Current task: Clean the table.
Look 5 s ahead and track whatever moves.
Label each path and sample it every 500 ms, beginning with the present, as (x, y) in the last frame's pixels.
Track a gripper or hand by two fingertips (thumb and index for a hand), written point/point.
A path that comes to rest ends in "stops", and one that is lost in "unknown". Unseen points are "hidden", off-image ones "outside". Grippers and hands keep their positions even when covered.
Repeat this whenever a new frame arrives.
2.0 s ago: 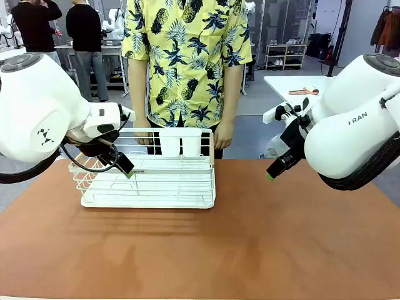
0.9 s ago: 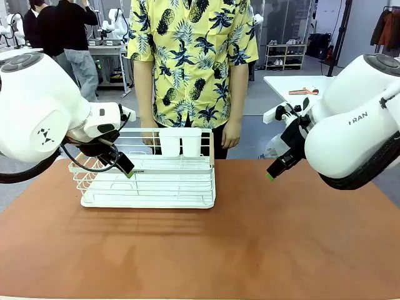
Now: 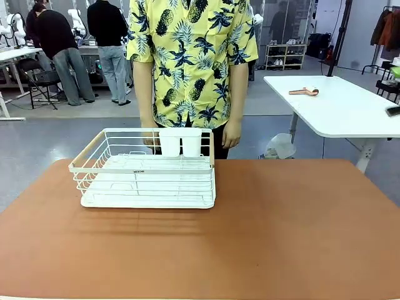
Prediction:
pink lint roller: (306, 91) (306, 91) (306, 91) (306, 91) (309, 92) (288, 118) (200, 117) (208, 115) (240, 114) (264, 113) (275, 115)
hand on the left: (158, 144)/(155, 149) (159, 145)/(156, 151) (183, 144)/(180, 150) (230, 142)/(224, 148) (226, 140)/(221, 146) (221, 137)/(215, 143) (183, 116)/(181, 125) (174, 117)/(171, 127) (171, 125)/(168, 134) (166, 132)/(162, 141) (156, 138)/(152, 145)
hand on the right: (223, 144)/(225, 148) (226, 139)/(227, 144) (272, 112)/(277, 117) (283, 89)/(293, 88) (296, 96)/(306, 94) (279, 118)/(288, 119) (199, 113)/(205, 117) (208, 113)/(213, 119) (240, 114)/(244, 122) (265, 114)/(267, 124) (281, 113)/(278, 124)
robot's right gripper: (392, 115)/(399, 77) outside outside outside outside outside outside outside outside outside (399, 156)/outside

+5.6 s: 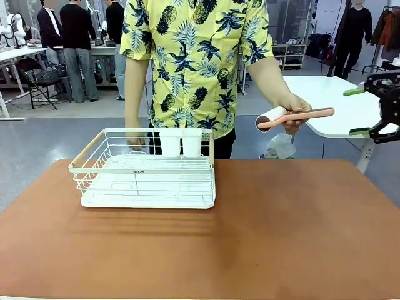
white wire dish rack: (146, 169) (146, 169) (146, 169) (146, 169) (146, 169) (146, 169) (146, 169) (146, 169) (146, 169) (147, 165) (156, 143)
hand on the left: (144, 146)/(141, 151) (144, 146)/(140, 152) (144, 147)/(140, 153) (144, 148)/(140, 154) (144, 148)/(140, 154) (143, 148)/(139, 154) (138, 148)/(133, 154) (119, 150)/(114, 157) (91, 152)/(87, 162) (101, 149)/(92, 162) (113, 126)/(101, 138)
hand on the right: (300, 111)/(292, 124) (303, 111)/(294, 124) (306, 111)/(296, 124) (307, 111)/(298, 124) (304, 112)/(296, 125) (281, 137)/(274, 146) (241, 151)/(239, 156) (221, 149)/(222, 160) (214, 149)/(216, 169) (212, 148)/(217, 166) (217, 132)/(225, 148)
robot's right gripper: (350, 131)/(345, 95) (330, 130)/(324, 95) (317, 130)/(312, 100) (311, 122)/(308, 108) (309, 117)/(308, 115) (310, 117)/(309, 115) stops

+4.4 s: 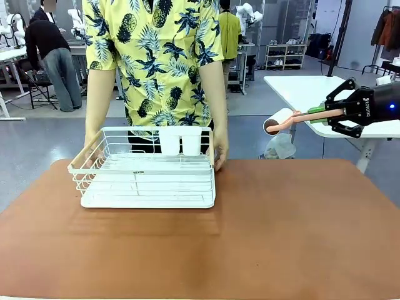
white wire dish rack: (146, 169) (151, 149) (179, 119) (175, 116) (172, 114) (168, 111) (176, 117) (183, 123) (187, 126) stops
pink lint roller: (296, 119) (296, 119) (296, 119) (265, 133) (235, 148) (205, 163) (200, 165) (195, 168) (187, 173) (182, 178) (179, 179)
hand on the left: (100, 154)/(91, 166) (107, 131)/(95, 142) (133, 106)/(124, 119) (131, 105)/(123, 119) (128, 104)/(122, 118) (126, 103)/(121, 118) (135, 109)/(129, 123) (145, 115)/(138, 128) (150, 117)/(143, 129) stops
hand on the right: (212, 151)/(216, 170) (211, 136)/(221, 152) (239, 112)/(244, 131) (232, 110)/(236, 127) (225, 107)/(228, 123) (218, 104)/(220, 119) (224, 110)/(227, 123) (230, 115)/(234, 126) (233, 118)/(237, 128) stops
robot's right gripper: (311, 120)/(309, 112) (311, 120)/(309, 112) (311, 120)/(309, 112) (302, 116)/(299, 109) (251, 125)/(247, 119) (220, 157)/(216, 152) (219, 159)/(216, 154) (213, 164)/(209, 159) (200, 169)/(196, 164) (196, 172)/(193, 168) (194, 175)/(190, 171)

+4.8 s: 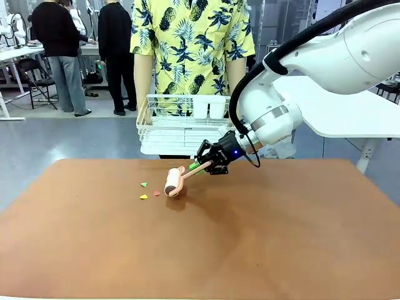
pink lint roller: (181, 179) (175, 180) (162, 181) (141, 180) (127, 180) (127, 164) (202, 166) (270, 169) (323, 170) stops
green paper scrap: (144, 184) (144, 184) (143, 184) (136, 180) (127, 174) (124, 159) (198, 161) (263, 163) (315, 164) stops
yellow paper scrap: (144, 197) (144, 197) (144, 197) hidden (115, 186) (114, 169) (194, 177) (262, 182) (316, 186) stops
hand on the right: (231, 119)/(236, 128) (231, 119)/(236, 128) (231, 119)/(236, 128) (230, 120)/(236, 128) (229, 120)/(236, 128) (227, 120)/(235, 129) (227, 119)/(234, 128) (229, 120)/(236, 128) (231, 120)/(239, 128) (236, 115)/(242, 127) (240, 119)/(246, 136)
robot's right gripper: (195, 173)/(191, 169) (191, 176)/(187, 172) (177, 176)/(174, 172) (153, 176)/(148, 172) (139, 175)/(135, 171) (140, 159)/(136, 154) (209, 155)/(204, 151) (292, 148)/(284, 146) (338, 159)/(330, 157) (335, 156)/(327, 155) (335, 156)/(327, 155)

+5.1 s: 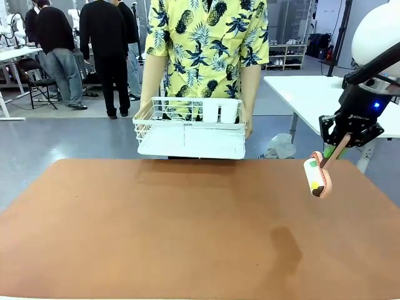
white wire dish rack: (190, 129) (195, 161) (196, 173) stops
pink lint roller: (322, 170) (322, 170) (322, 170) (322, 170) (323, 168) (324, 166) (321, 167) (317, 170) (313, 173) (312, 176) (310, 179)
hand on the left: (149, 116)/(141, 130) (135, 151)/(130, 164) (133, 152)/(125, 160) (136, 146)/(131, 150) (151, 145)/(147, 149) (166, 144)/(162, 149) (169, 143)/(164, 149) (162, 143)/(158, 148) stops
hand on the right: (241, 120)/(246, 137) (255, 150)/(260, 164) (265, 153)/(276, 160) (262, 147)/(265, 151) (251, 145)/(254, 150) (241, 143)/(243, 149) (235, 142)/(237, 148) (232, 141)/(234, 147) stops
robot's right gripper: (335, 156)/(327, 155) (335, 156)/(327, 155) (335, 156)/(327, 155) (335, 156)/(327, 155) (335, 156)/(327, 155) (336, 157)/(328, 155) (344, 142)/(337, 138) (331, 156)/(329, 151) (322, 165)/(320, 159) (319, 171)/(318, 166) (322, 179)/(316, 160)

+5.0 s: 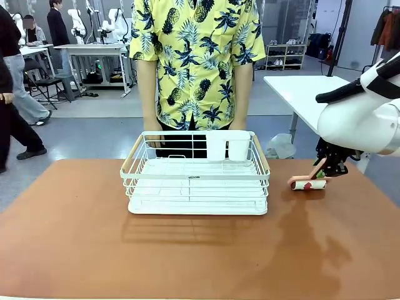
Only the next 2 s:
pink lint roller: (310, 179) (311, 184) (312, 188) (312, 191) (312, 191)
robot's right gripper: (322, 179)/(316, 160) (330, 184)/(321, 162) (333, 184)/(321, 160) stops

